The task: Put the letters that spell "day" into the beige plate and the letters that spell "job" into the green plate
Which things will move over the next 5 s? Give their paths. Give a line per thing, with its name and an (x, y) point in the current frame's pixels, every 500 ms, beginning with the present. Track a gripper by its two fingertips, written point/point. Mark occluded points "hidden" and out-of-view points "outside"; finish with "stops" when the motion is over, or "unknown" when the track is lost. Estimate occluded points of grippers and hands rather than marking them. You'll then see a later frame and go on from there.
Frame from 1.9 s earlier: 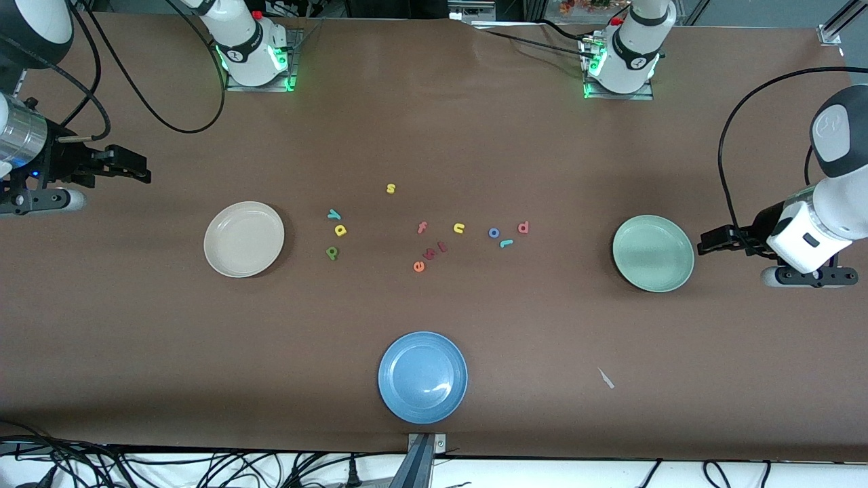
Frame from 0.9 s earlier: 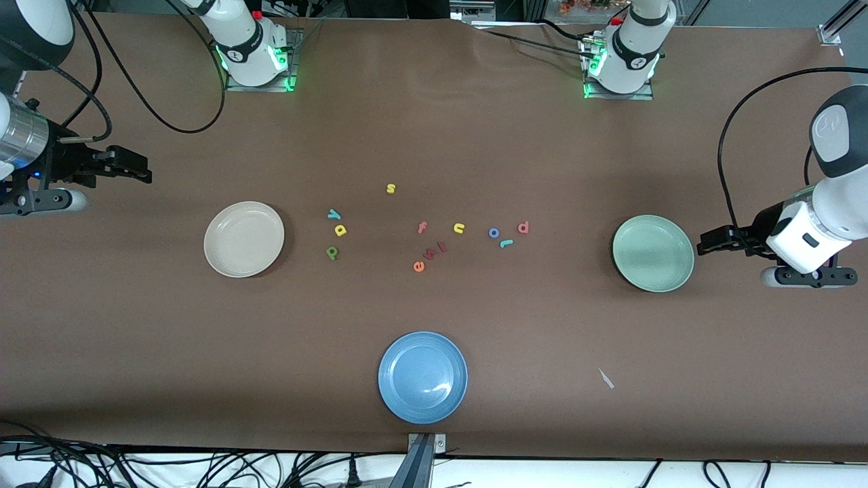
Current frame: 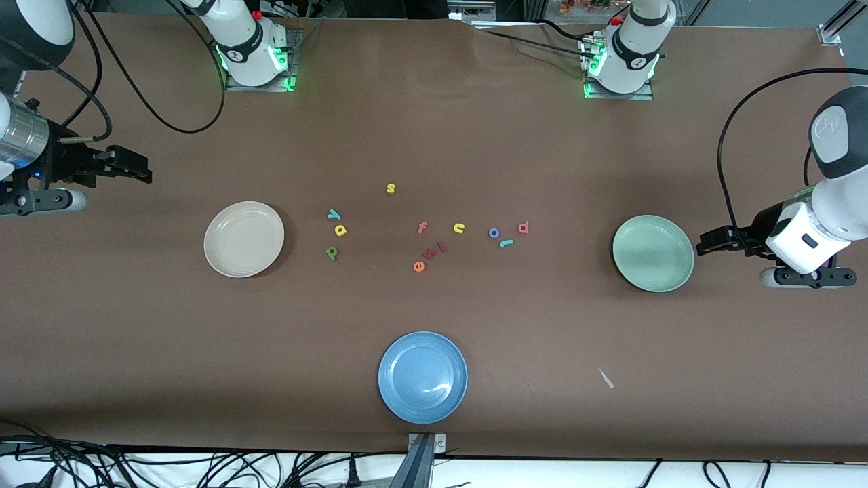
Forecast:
robot's left gripper: (700, 250)/(744, 251) (700, 251)/(744, 251) (700, 251)/(745, 252) (697, 251)/(742, 253) (697, 251)/(741, 253) (696, 251)/(740, 253) (696, 251)/(740, 253) (696, 251)/(740, 253) (689, 251)/(733, 254) (603, 261)/(644, 254) (535, 254)/(571, 249)
robot's right gripper: (98, 182)/(148, 178) (98, 182)/(148, 178) (98, 182)/(149, 178) (98, 182)/(149, 178) (99, 182)/(149, 178) (99, 182)/(149, 178) (99, 182)/(149, 178) (99, 182)/(149, 178) (112, 187)/(162, 181) (105, 188)/(155, 183) (125, 195)/(175, 189)

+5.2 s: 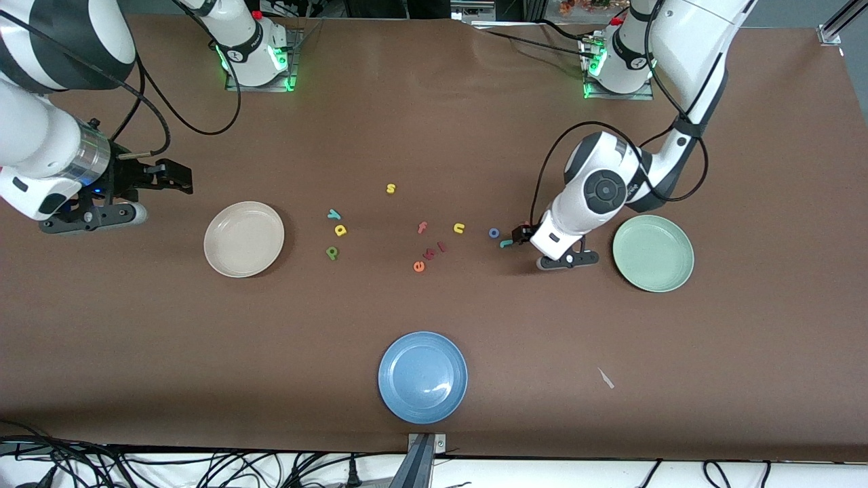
robot's left gripper: (520, 241)/(555, 238) (514, 230)/(540, 229) (514, 227)/(539, 226) (515, 225)/(533, 224) (521, 227)/(530, 226) (587, 241)/(597, 241) (666, 255)/(677, 256) (661, 256)/(682, 260) (606, 264)/(644, 263) (528, 255)/(564, 246) (496, 254)/(528, 243)
robot's right gripper: (138, 196)/(188, 189) (180, 208)/(228, 197) (216, 221)/(260, 209) (276, 219)/(313, 204) (298, 210)/(332, 197) (308, 212)/(341, 200) (317, 216)/(347, 206) (326, 212)/(355, 201) (318, 216)/(346, 206) (321, 218)/(341, 209) (324, 217)/(341, 210)

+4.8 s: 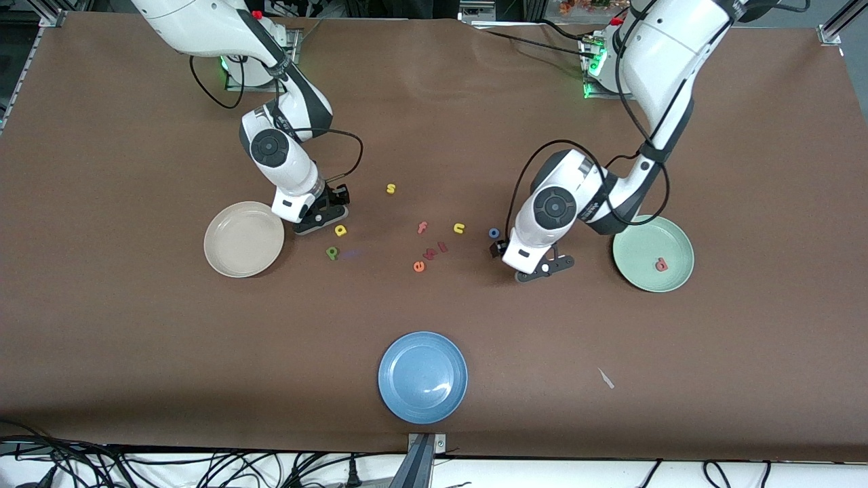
robot's left gripper: (500, 252)/(533, 241) (498, 252)/(523, 243) (492, 248)/(517, 240) (493, 246)/(511, 241) (497, 245)/(509, 241) (502, 245)/(514, 241) (570, 246)/(584, 243) (645, 247)/(659, 247) (643, 246)/(669, 247) (569, 240)/(606, 235) (493, 232)/(528, 223)
robot's right gripper: (323, 218)/(341, 210) (325, 217)/(341, 210) (327, 218)/(341, 212) (329, 218)/(338, 213) (321, 222)/(331, 218) (264, 223)/(275, 219) (240, 226)/(250, 222) (237, 229)/(255, 221) (279, 243)/(298, 236) (321, 249)/(339, 243) (324, 252)/(342, 247)

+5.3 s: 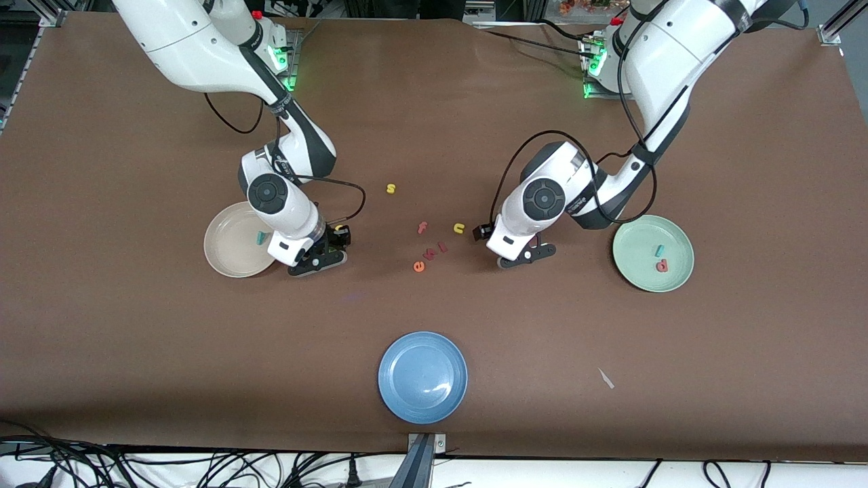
robot's left gripper: (483, 235)/(516, 226) (481, 234)/(507, 226) (484, 232)/(502, 227) (487, 232)/(496, 229) (496, 236)/(505, 233) (583, 235)/(594, 234) (645, 238)/(656, 238) (645, 248)/(669, 249) (677, 249)/(725, 252) (678, 258)/(730, 262) (701, 274)/(758, 279)
robot's right gripper: (324, 255)/(342, 249) (325, 255)/(341, 250) (323, 256)/(335, 252) (280, 250)/(291, 246) (241, 246)/(255, 240) (234, 247)/(264, 235) (281, 243)/(311, 234) (318, 233)/(347, 227) (321, 229)/(350, 223) stops

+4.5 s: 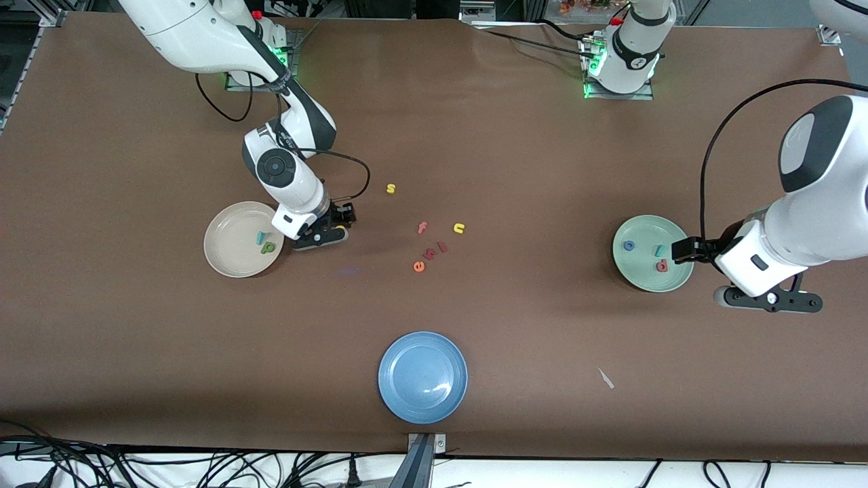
robot's left gripper: (678, 258)/(730, 262) (701, 274)/(758, 279) (719, 257)/(771, 259) (720, 226)/(770, 227) (711, 217)/(761, 217) (720, 216)/(771, 216) (728, 217)/(781, 217) stops
robot's right gripper: (322, 230)/(348, 225) (326, 234)/(351, 227) (329, 233)/(353, 226) (333, 234)/(347, 230) (307, 241)/(317, 237) (234, 249)/(245, 245) (237, 245)/(258, 235) (222, 247)/(258, 233) (170, 233)/(214, 223) (109, 183)/(164, 174) (70, 166)/(124, 161)

